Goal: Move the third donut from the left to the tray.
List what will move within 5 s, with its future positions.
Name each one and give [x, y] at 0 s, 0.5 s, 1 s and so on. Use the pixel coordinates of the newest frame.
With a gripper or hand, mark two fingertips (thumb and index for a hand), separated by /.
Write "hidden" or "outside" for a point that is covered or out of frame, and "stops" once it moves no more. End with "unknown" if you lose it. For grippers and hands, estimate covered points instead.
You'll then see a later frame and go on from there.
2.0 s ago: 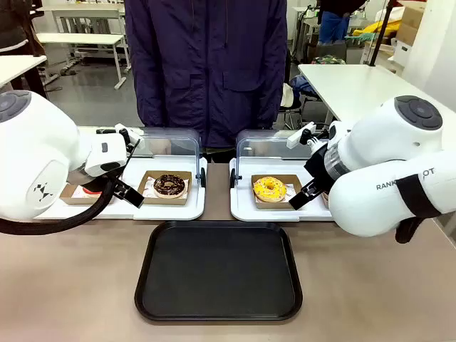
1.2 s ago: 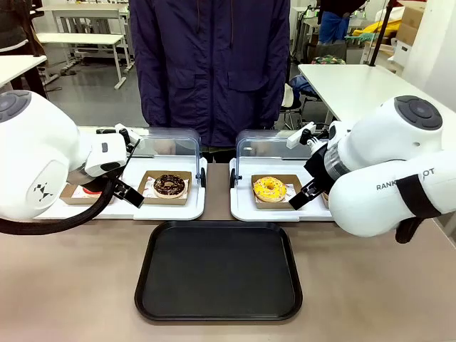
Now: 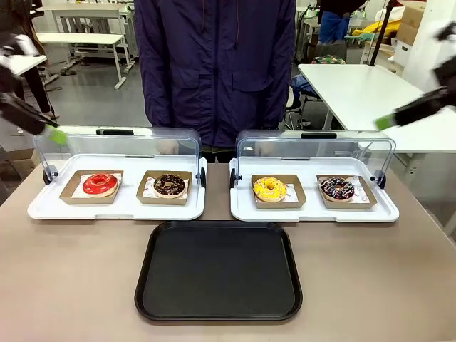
robot's left gripper: [74, 147]/[66, 134] outside outside outside stops
robot's right gripper: [390, 116]/[369, 126] outside outside outside outside stops

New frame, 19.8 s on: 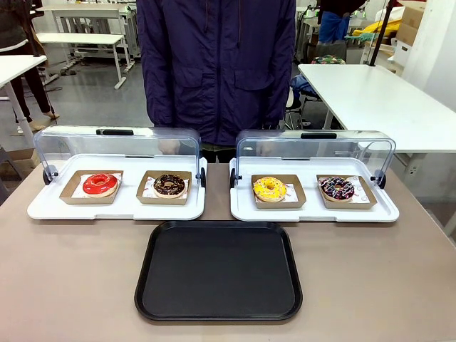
hand on the left: [178, 152]/[172, 155] [178, 152]/[172, 155] [177, 152]/[172, 155] [177, 152]/[172, 155] [177, 152]/[172, 155] [177, 152]/[172, 155] [177, 152]/[171, 155] [176, 152]/[171, 155] [173, 152]/[167, 155] [160, 152]/[155, 155] [142, 152]/[137, 156]
hand on the right: [258, 153]/[263, 157] [258, 153]/[263, 157] [258, 153]/[263, 157] [258, 153]/[263, 157] [258, 153]/[263, 157] [259, 151]/[264, 156] [270, 129]/[271, 139] [273, 101]/[273, 121] [268, 109]/[273, 133] [266, 118]/[274, 136] [266, 119]/[274, 136]

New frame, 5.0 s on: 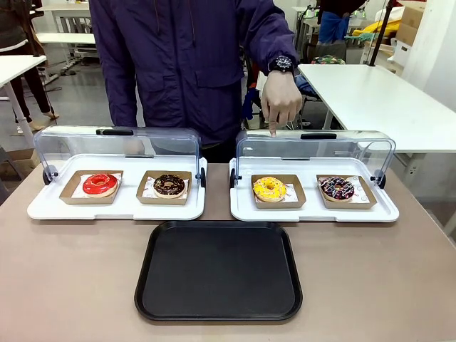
hand on the left: [142, 152]/[137, 156] [161, 152]/[155, 156] [173, 152]/[168, 156] [176, 152]/[170, 156] [176, 152]/[170, 155] [175, 152]/[169, 155] [176, 151]/[170, 155] [177, 149]/[173, 155] [179, 148]/[175, 155] [194, 36]/[188, 38] outside
robot's right gripper: outside outside [435, 134]/[432, 147] [364, 162]/[362, 185] [317, 181]/[323, 209] [315, 180]/[320, 207] [310, 177]/[314, 205] [302, 177]/[304, 207] [298, 182]/[302, 211] [296, 181]/[300, 208] [291, 185]/[295, 212]

